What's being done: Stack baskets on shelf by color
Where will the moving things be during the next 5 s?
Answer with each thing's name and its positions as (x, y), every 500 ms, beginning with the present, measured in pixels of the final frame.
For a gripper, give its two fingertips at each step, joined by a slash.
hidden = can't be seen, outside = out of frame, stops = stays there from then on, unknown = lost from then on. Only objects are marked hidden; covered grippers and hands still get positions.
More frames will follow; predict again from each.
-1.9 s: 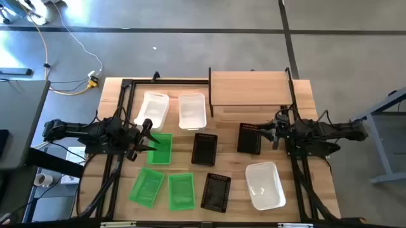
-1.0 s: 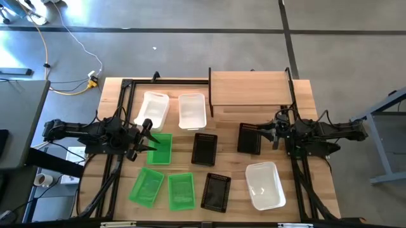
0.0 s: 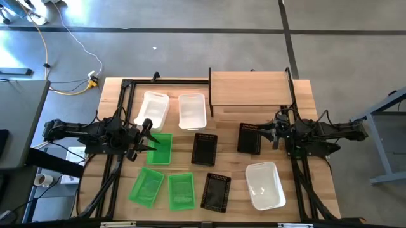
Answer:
robot's left gripper: (160, 144)/(158, 149) (160, 144)/(158, 149) (160, 144)/(158, 149) (160, 144)/(158, 149) (160, 144)/(158, 149) (160, 144)/(158, 149) (160, 144)/(158, 149) (160, 143)/(158, 149) (160, 144)/(158, 149) (162, 139)/(160, 143) (163, 135)/(161, 139)
robot's right gripper: (255, 130)/(256, 126) (255, 130)/(256, 126) (255, 130)/(256, 126) (255, 130)/(256, 127) (258, 125)/(257, 123) (259, 118)/(257, 116) (235, 144)/(236, 140) (222, 173)/(224, 168) (222, 195)/(222, 189) (213, 207)/(213, 201) (215, 214)/(215, 208)

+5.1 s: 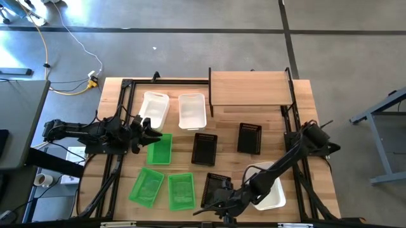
black slotted basket: (216, 193) (216, 193) (216, 193) (216, 192) (218, 190) (216, 192) (217, 193) (223, 174) (235, 128) (257, 92) (269, 86)
robot's right gripper: (215, 215)/(215, 208) (215, 215)/(214, 209) (215, 216)/(214, 210) (215, 217)/(215, 210) (219, 212)/(219, 206) (220, 210)/(220, 210) (223, 213)/(223, 213) (229, 190)/(229, 190) (237, 144)/(237, 144) (258, 108)/(258, 108) (273, 102)/(273, 102)

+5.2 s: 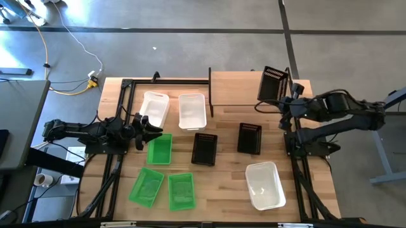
robot's right gripper: (274, 104)/(274, 104) (279, 108)/(279, 108) (281, 105)/(281, 105) (281, 100)/(281, 100) (281, 102)/(281, 102) (280, 101)/(280, 101) (281, 101)/(282, 99) (281, 101)/(282, 98) (284, 97)/(285, 94) (275, 101)/(277, 98) (258, 106)/(259, 104)

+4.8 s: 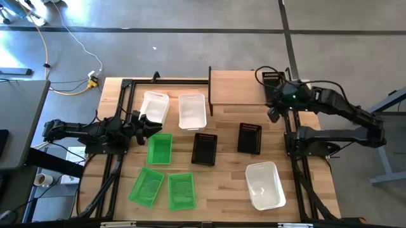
robot's left gripper: (163, 125)/(163, 128) (156, 115)/(156, 120) (150, 106)/(151, 113) (151, 118)/(152, 125) (150, 122)/(151, 129) (152, 123)/(152, 129) (149, 123)/(148, 129) (145, 125)/(144, 131) (145, 125)/(145, 131) (144, 127)/(144, 130) (144, 127)/(144, 127)
robot's right gripper: (264, 104)/(266, 102) (252, 103)/(254, 101) (243, 105)/(245, 103) (238, 113)/(239, 110) (237, 117)/(239, 114) (237, 120)/(238, 117) stops

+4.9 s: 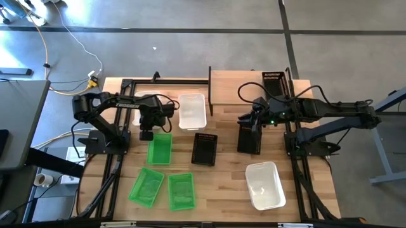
white plastic basket: (148, 110) (147, 105) (155, 83) (163, 55) (185, 50) (199, 75) (201, 94) (201, 107) (203, 116) (205, 124) (206, 126)
robot's left gripper: (144, 128)/(144, 128) (146, 123)/(146, 123) (155, 104)/(155, 104) (165, 79)/(165, 79) (188, 76)/(188, 76) (190, 101)/(190, 101) (186, 116)/(186, 116) (186, 125)/(186, 125) (185, 134)/(185, 134) (183, 142)/(183, 142) (184, 143)/(184, 143)
robot's right gripper: (237, 122)/(238, 119) (237, 117)/(238, 114) (238, 109)/(239, 107) (238, 101)/(240, 99) (240, 82)/(242, 81) (236, 77)/(238, 76) (223, 100)/(225, 100) (221, 111)/(222, 112) (223, 122)/(224, 120) (234, 121)/(233, 117) (224, 131)/(222, 127)

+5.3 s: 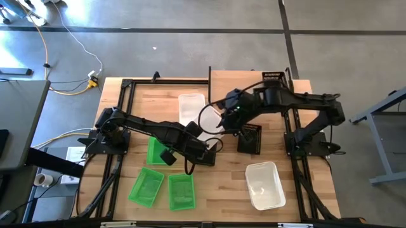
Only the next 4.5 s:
white plastic basket: (206, 126) (206, 124) (209, 122) (212, 120) (215, 116) (223, 99) (231, 81) stops
robot's left gripper: (185, 143)/(185, 143) (186, 140)/(186, 140) (186, 138)/(186, 138) (190, 133)/(187, 139) (188, 125)/(184, 133) (182, 118)/(179, 127) (171, 104)/(172, 114) (167, 97)/(169, 107) (165, 90)/(168, 100) (165, 89)/(167, 99)
robot's right gripper: (221, 134)/(218, 129) (220, 139)/(217, 134) (218, 136)/(218, 136) (219, 133)/(219, 133) (223, 131)/(223, 131) (226, 114)/(226, 114) (228, 89)/(228, 89) (221, 85)/(221, 85) (218, 83)/(218, 83) (218, 81)/(218, 81)

